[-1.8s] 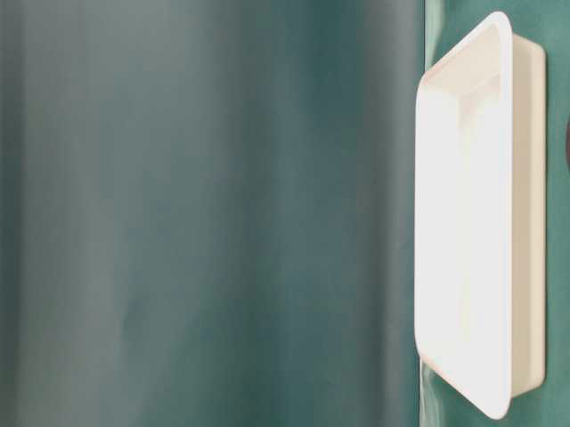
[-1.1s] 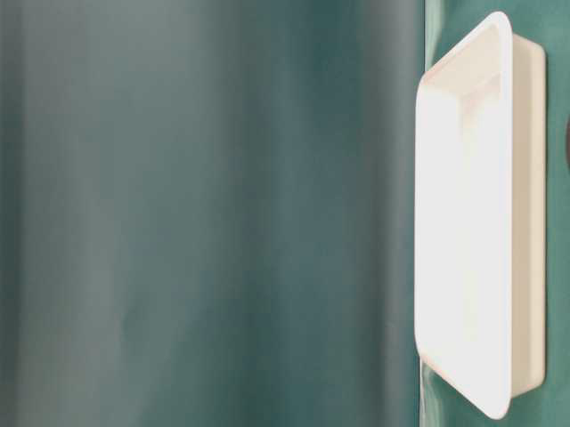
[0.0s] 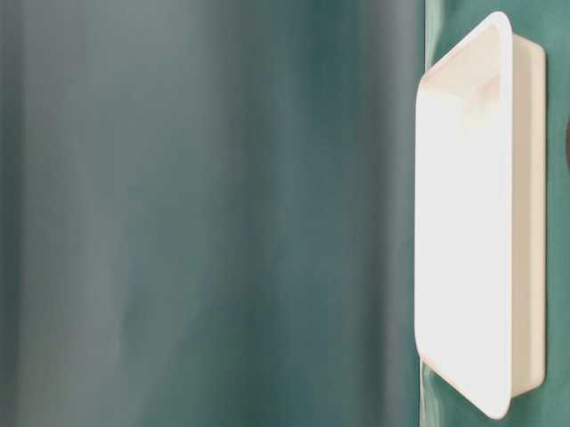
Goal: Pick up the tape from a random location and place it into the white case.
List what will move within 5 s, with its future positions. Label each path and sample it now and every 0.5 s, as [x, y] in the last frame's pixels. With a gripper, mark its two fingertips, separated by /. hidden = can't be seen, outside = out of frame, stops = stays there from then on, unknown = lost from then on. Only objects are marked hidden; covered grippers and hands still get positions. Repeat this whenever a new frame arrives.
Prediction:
black robot gripper: outside outside outside [53, 396]/[22, 390] [77, 390]/[46, 383] [212, 396]/[194, 380] [316, 400]/[309, 378] outside [321, 425]/[314, 415] outside outside

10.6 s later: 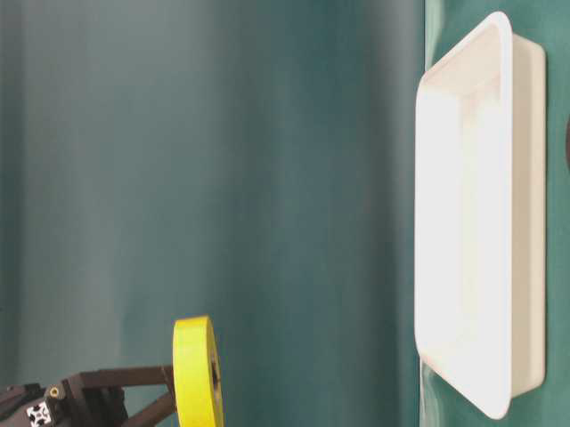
yellow tape roll: [199, 377] [217, 292] [226, 210] [297, 210] [374, 218] [445, 219] [477, 223] [487, 226] stops
black robot gripper: [210, 380]/[209, 372] [226, 296]/[223, 288] [237, 216]/[234, 208] [306, 217]/[304, 209] [383, 225]/[381, 218] [453, 223]/[451, 218] [470, 226]/[467, 221] [474, 222]/[471, 217] [452, 226]/[448, 221] [348, 234]/[343, 228] [297, 236]/[292, 229]

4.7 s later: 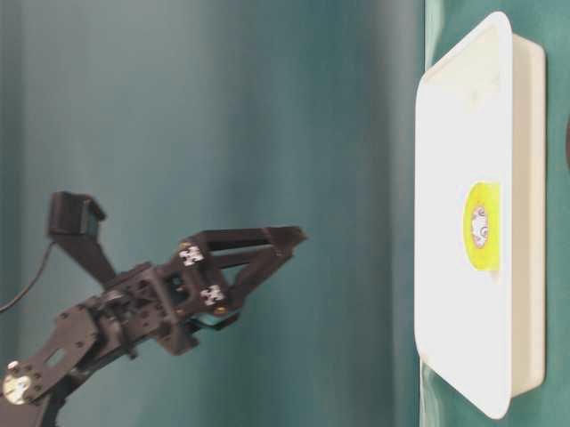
black robot gripper: [306, 237]/[301, 231] [300, 232]/[294, 225] [313, 252]/[304, 241] [311, 304]/[300, 291] [248, 391]/[240, 382] outside outside outside outside outside outside

